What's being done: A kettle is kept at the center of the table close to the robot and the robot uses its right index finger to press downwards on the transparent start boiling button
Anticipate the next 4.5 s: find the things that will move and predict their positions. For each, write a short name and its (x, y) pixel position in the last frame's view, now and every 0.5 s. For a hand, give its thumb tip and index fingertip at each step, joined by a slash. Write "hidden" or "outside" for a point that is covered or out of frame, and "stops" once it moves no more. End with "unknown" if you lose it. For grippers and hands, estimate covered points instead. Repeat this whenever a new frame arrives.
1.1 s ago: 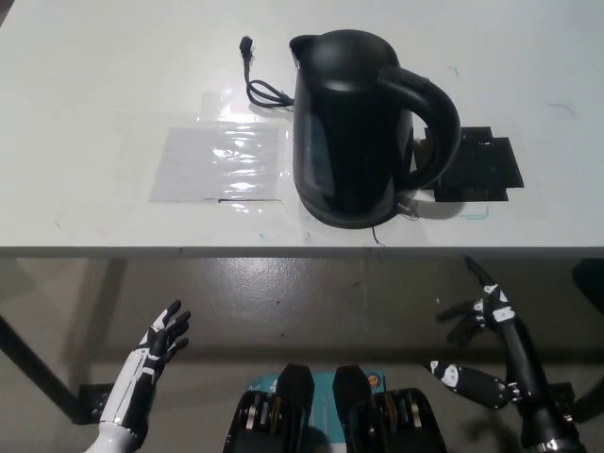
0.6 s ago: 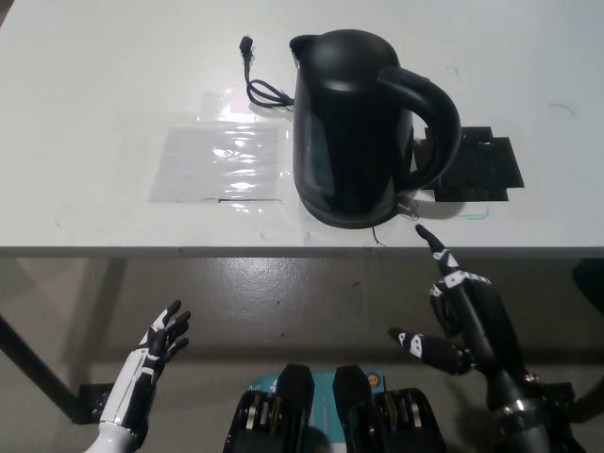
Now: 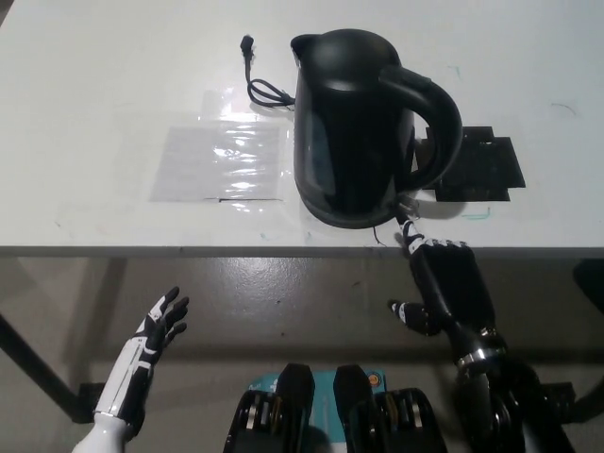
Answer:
left robot hand: (161, 322)/(176, 289) (163, 318)/(180, 283) (163, 316)/(180, 281) (163, 316)/(180, 280) (162, 313)/(180, 278) (161, 312)/(180, 277) (162, 310)/(181, 275) (162, 308)/(181, 273) stops
right robot hand: (390, 304)/(397, 207) (410, 309)/(408, 211) (414, 307)/(410, 209) (413, 300)/(407, 202) (413, 301)/(404, 199) (413, 296)/(405, 199) (412, 293)/(409, 198) (407, 281)/(413, 185) (399, 302)/(413, 196) (411, 344)/(430, 233)

